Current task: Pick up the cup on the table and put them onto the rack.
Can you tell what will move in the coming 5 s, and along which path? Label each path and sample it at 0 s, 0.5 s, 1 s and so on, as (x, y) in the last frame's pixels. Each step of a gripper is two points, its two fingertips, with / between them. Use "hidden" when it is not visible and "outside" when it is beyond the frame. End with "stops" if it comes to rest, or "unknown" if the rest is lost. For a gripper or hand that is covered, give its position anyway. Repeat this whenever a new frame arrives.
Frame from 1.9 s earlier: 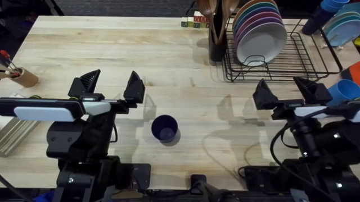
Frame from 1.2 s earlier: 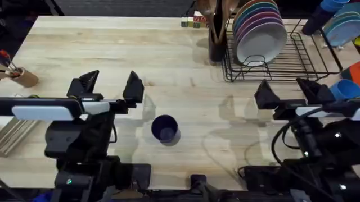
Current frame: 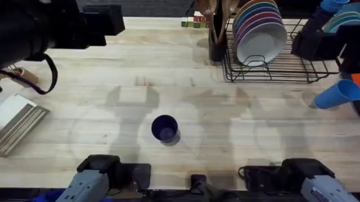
light blue cup: (337, 94) (337, 94) (337, 94) (337, 94) (336, 95) (334, 96) (343, 90) (339, 67) (311, 49) (270, 47) (251, 56)
robot's left gripper: (64, 14)/(109, 14) (64, 14)/(109, 14) (64, 14)/(109, 14) (64, 15)/(110, 15) (64, 15)/(110, 15) (64, 15)/(110, 15) (65, 16)/(110, 16) (66, 19)/(111, 20) stops
robot's right gripper: (299, 36)/(342, 35) (324, 52)/outside (342, 66)/outside (326, 74)/(359, 87) (314, 79)/(342, 91) (328, 84)/(329, 85) (345, 78)/(345, 78) outside (308, 33)/(308, 33) (269, 39)/(269, 39) (247, 49)/(247, 49)

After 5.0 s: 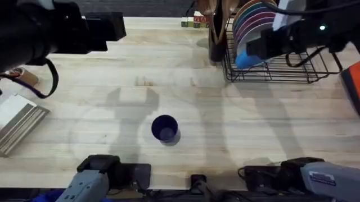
light blue cup: (251, 56) (243, 60) (240, 62) (239, 62) (239, 62) (240, 61) hidden hidden (241, 61) hidden hidden
robot's right gripper: (248, 49)/(248, 49) (235, 58)/(235, 58) (232, 59)/(233, 59) (231, 61)/(234, 59) (230, 60)/(235, 57) (232, 53)/(241, 48) (212, 59)/(237, 38) (190, 79)/(211, 52) (176, 113)/(193, 84) (167, 124)/(183, 98) (162, 126)/(177, 102)

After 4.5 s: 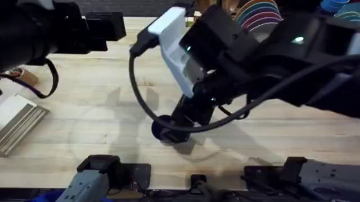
dark purple cup: (165, 129) (165, 129) (165, 129) (165, 129) (165, 129) (165, 129) (167, 129) (177, 129) (206, 44) (250, 19) (255, 27)
robot's left gripper: (67, 21)/(111, 21) (67, 21)/(111, 21) (56, 20)/(103, 20) (56, 20)/(101, 20) (57, 18)/(102, 18) stops
robot's right gripper: (167, 125)/(183, 99) (162, 126)/(177, 102) (162, 127)/(177, 103) (162, 127)/(176, 106) (163, 127)/(175, 108) (162, 127)/(174, 108) (167, 120)/(169, 116) (177, 118)/(177, 118) (214, 34)/(214, 34) (262, 11)/(262, 11) (268, 21)/(269, 21)

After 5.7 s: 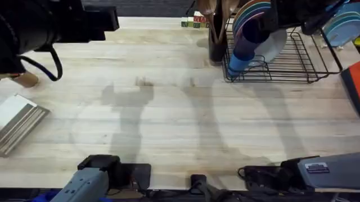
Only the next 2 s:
dark purple cup: (251, 39) (246, 47) (241, 57) stops
robot's right gripper: (262, 30)/(262, 30) (256, 38)/(256, 38) (252, 43)/(254, 43) (250, 43)/(256, 42) (250, 25)/(281, 19)

